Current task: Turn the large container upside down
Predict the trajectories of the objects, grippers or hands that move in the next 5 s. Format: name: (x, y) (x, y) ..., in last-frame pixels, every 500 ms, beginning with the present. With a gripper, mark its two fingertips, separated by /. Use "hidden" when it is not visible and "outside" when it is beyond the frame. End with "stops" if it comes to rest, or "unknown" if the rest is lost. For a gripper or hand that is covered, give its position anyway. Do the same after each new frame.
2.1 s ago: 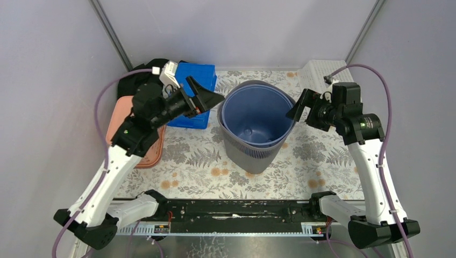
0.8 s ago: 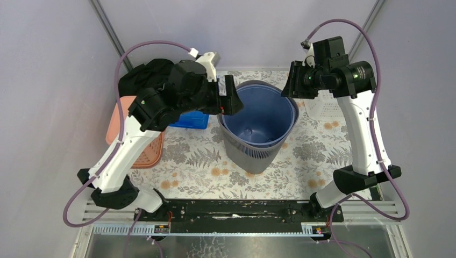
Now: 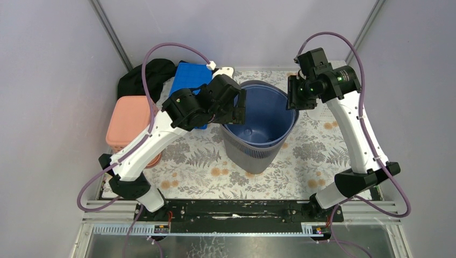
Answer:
large blue bucket: (256, 123) (256, 123) (256, 123) (257, 123) (257, 122) (258, 122) (259, 120) (260, 116) (261, 109) (264, 100) (262, 86)
grey mesh bin: (257, 128) (257, 128) (257, 128) (258, 128) (258, 127) (258, 127) (260, 127) (259, 126) (258, 124) (259, 117) (261, 103)
robot's left gripper: (217, 112)/(240, 114) (220, 113)/(239, 114) (219, 112)/(238, 113) (220, 111)/(237, 111) (220, 111)/(227, 111) (221, 109)/(221, 109) (223, 109)/(223, 109) (223, 102)/(223, 102) (223, 96)/(223, 96) (226, 86)/(226, 86) (226, 72)/(226, 72)
robot's right gripper: (287, 108)/(296, 108) (286, 108)/(295, 108) (287, 109)/(295, 109) (289, 110)/(295, 110) (289, 110)/(296, 110) (293, 110)/(293, 110) (294, 110)/(295, 110) (294, 103)/(295, 103) (298, 98)/(299, 99) (301, 88)/(302, 88) (296, 73)/(297, 73)

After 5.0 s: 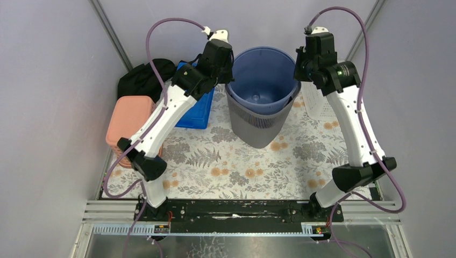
large blue bucket: (262, 85) (265, 70) (267, 56) (267, 45) (256, 46) (245, 48) (223, 60) (212, 95) (229, 130) (240, 141) (247, 140)
grey mesh bin: (261, 102) (260, 97) (259, 91) (259, 87) stops
robot's left gripper: (226, 72)/(226, 72) (228, 59)/(228, 59) (227, 49)/(227, 49) (227, 32)/(227, 32) (218, 31)/(218, 31) (202, 34)/(202, 34) (181, 56)/(181, 56) (172, 95)/(172, 95) (194, 127)/(194, 127) (205, 137)/(205, 137) (211, 138)/(216, 137)
robot's right gripper: (296, 72)/(297, 72) (294, 62)/(295, 62) (298, 52)/(299, 52) (314, 35)/(314, 35) (312, 33)/(312, 33) (300, 32)/(301, 33) (268, 46)/(268, 46) (246, 74)/(247, 75) (263, 113)/(263, 113) (273, 127)/(273, 127) (272, 128)/(282, 129)

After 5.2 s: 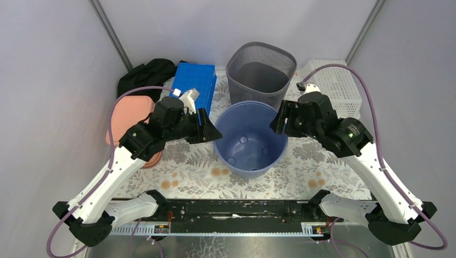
robot's left gripper: (213, 136)/(222, 134) (217, 131)/(227, 130) (208, 128)/(220, 127) (191, 130)/(205, 128) (180, 139)/(197, 136) (180, 151)/(196, 150) (183, 152)/(199, 152) (185, 151)/(201, 151) (185, 152)/(199, 153) (188, 154)/(202, 154) (189, 152)/(204, 151)
robot's right gripper: (271, 125)/(286, 126) (271, 121)/(289, 122) (270, 122)/(288, 124) (255, 123)/(268, 122) (231, 125)/(252, 123) (230, 94)/(245, 96) (246, 62)/(250, 62) (244, 54)/(246, 59) (248, 56)/(247, 62) (265, 42)/(261, 42) (233, 86)/(248, 91)

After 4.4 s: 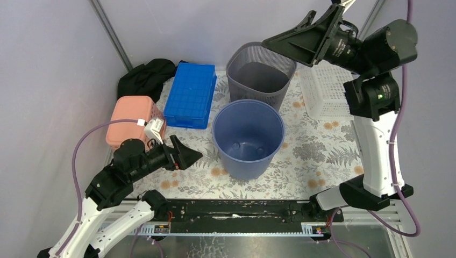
large blue bucket: (248, 140) (248, 140) (248, 140) (248, 140) (252, 139) (258, 139) (248, 140) (248, 141) (236, 146) (227, 149) (225, 147)
robot's left gripper: (188, 154)/(202, 154) (189, 153)/(204, 152) (186, 153)/(201, 151) (184, 157)/(198, 156) (183, 164)/(197, 165) (181, 166)/(195, 168) (181, 166)/(195, 167) (171, 157)/(184, 158) (168, 156)/(179, 156) (168, 156)/(180, 155) (172, 155)/(184, 153)
robot's right gripper: (266, 42)/(261, 41) (238, 74)/(251, 81) (219, 130)/(238, 129) (203, 141)/(223, 138) (212, 147)/(224, 145) (225, 143)/(226, 143) (223, 137)/(225, 137) (240, 135)/(241, 135) (237, 138)/(237, 138) (233, 138)/(234, 138) (234, 132)/(234, 132)

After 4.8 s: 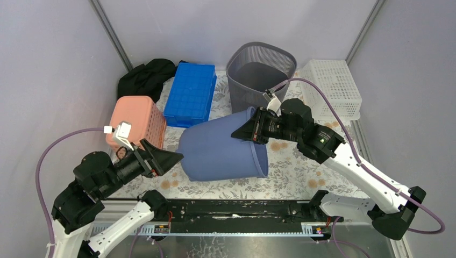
large blue bucket: (224, 148) (227, 145) (230, 142) (230, 141) (229, 145) (225, 148) (216, 152) (203, 151) (188, 155) (175, 158) (168, 158)
robot's left gripper: (170, 155)/(183, 154) (175, 154)/(189, 152) (177, 153)/(191, 150) (177, 154)/(192, 151) (176, 152)/(190, 149) (173, 147)/(186, 145) (168, 143)/(180, 142) (165, 142)/(177, 141) (164, 142)/(176, 142) (161, 144)/(172, 144) (161, 144)/(172, 144)
robot's right gripper: (232, 134)/(233, 134) (243, 126)/(244, 126) (248, 120)/(248, 121) (247, 124)/(247, 124) (247, 129)/(247, 129) (244, 131)/(244, 131) (236, 135)/(236, 135) (226, 134)/(225, 134) (211, 138)/(211, 139) (195, 141)/(195, 142) (185, 144)/(185, 144)

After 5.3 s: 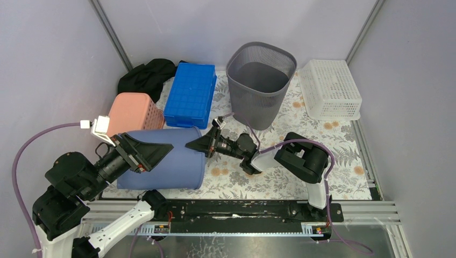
large blue bucket: (162, 159) (165, 160) (168, 161) (171, 162) (174, 160) (179, 156) (181, 154) stops
robot's left gripper: (161, 144)/(172, 144) (161, 144)/(173, 144) (162, 145)/(174, 144) (163, 145)/(175, 144) (164, 145)/(176, 144) (166, 145)/(178, 144) (167, 145)/(180, 144) (167, 146)/(179, 145) (168, 146)/(180, 145) (170, 150)/(183, 149) (171, 151)/(183, 149)
robot's right gripper: (186, 145)/(186, 146) (191, 148)/(191, 149) (194, 151)/(194, 153) (199, 154)/(198, 158) (207, 157)/(206, 162) (213, 158)/(213, 163) (216, 161)/(216, 165) (216, 161)/(216, 166) (217, 162)/(217, 166) (217, 163)/(218, 167) (221, 162)/(222, 167)

